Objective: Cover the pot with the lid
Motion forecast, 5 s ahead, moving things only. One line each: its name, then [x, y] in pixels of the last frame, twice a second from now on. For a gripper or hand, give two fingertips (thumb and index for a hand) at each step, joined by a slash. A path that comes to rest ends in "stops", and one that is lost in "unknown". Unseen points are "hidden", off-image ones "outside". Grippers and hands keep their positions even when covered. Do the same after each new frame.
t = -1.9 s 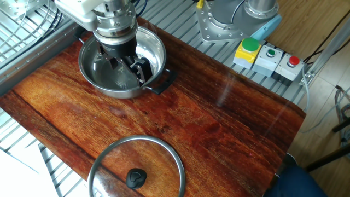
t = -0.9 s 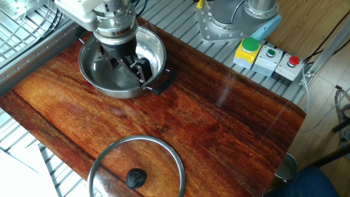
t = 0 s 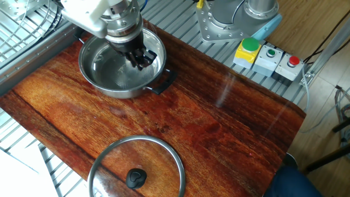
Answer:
gripper: [139, 64]/[139, 63] [140, 61]/[139, 61] [138, 62]/[138, 62] [137, 63]/[137, 63] [137, 74]/[136, 74] [154, 99]/[153, 99] [157, 108]/[156, 108] [154, 125]/[153, 124] [151, 139]/[149, 139] [155, 159]/[135, 152] [156, 168]/[133, 161]

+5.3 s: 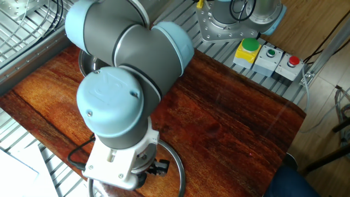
glass lid with black knob: [137, 178] [137, 178] [137, 178] [137, 178] [130, 170] [125, 164] stops
gripper: [155, 171]/[131, 164] [156, 173]/[133, 167] [157, 173]/[133, 168] [153, 172]/[127, 170] [150, 177]/[125, 177] [142, 173]/[117, 175] [136, 164]/[112, 167] [140, 158]/[113, 162] [143, 155]/[114, 159] [141, 154]/[113, 156] [140, 155]/[111, 157]

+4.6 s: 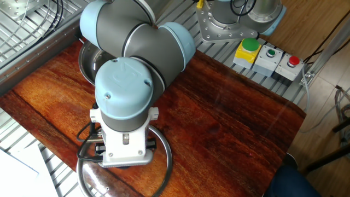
glass lid with black knob: [124, 164] [124, 164] [124, 164] [124, 164] [124, 164] [125, 163] [125, 161] [122, 157] [119, 151] [117, 140] [119, 140]
gripper: [141, 154]/[113, 156] [139, 155]/[111, 157] [136, 155]/[108, 158] [135, 157]/[109, 160] [134, 158]/[115, 160] [126, 158]/[125, 158] [126, 156]/[126, 156] [124, 152]/[123, 152] [121, 145]/[120, 145] [118, 130]/[117, 130] [120, 128]/[119, 128]

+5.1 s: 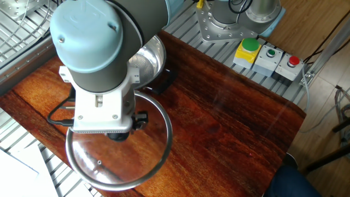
glass lid with black knob: [119, 141] [122, 146] [121, 146] [119, 132] [117, 107] [118, 94] [121, 97] [121, 98] [117, 86] [113, 70] [113, 61]
gripper: [120, 129]/[120, 129] [124, 135]/[123, 135] [123, 135]/[123, 135] [119, 121]/[119, 121] [116, 96]/[116, 96] [118, 83]/[118, 83] [122, 86]/[121, 86] [122, 88]/[122, 89] [116, 75]/[116, 75] [113, 61]/[112, 61] [113, 51]/[113, 51]

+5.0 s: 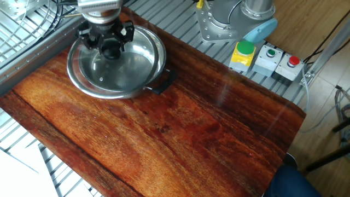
glass lid with black knob: [113, 61] [114, 56] [117, 53] [120, 53] [122, 55] [121, 55] [121, 55] [118, 57] stops
yellow box with green button: [242, 57] [242, 57] [241, 57] [240, 59] [275, 86] [278, 85] stops
human hand: outside [270, 109]/[267, 97] [246, 68]/[250, 55] [236, 55]/[246, 43] [271, 84]/[279, 68] outside outside outside outside outside outside
gripper: [113, 51]/[113, 51] [115, 45]/[114, 45] [118, 43]/[117, 43] [120, 43]/[120, 43] [121, 44]/[121, 44] [120, 46]/[119, 46] [119, 47]/[119, 47] [117, 49]/[116, 49] stops

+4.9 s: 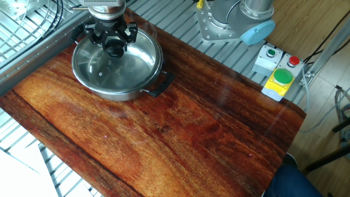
gripper: [117, 50]/[116, 50] [117, 49]/[117, 49] [118, 49]/[118, 49] [120, 50]/[115, 51] [125, 50]/[110, 51] [128, 48]/[108, 51] [132, 44]/[109, 49] [134, 39]/[110, 45] [132, 40]/[112, 45] [126, 52]/[126, 52] [132, 64]/[131, 64]

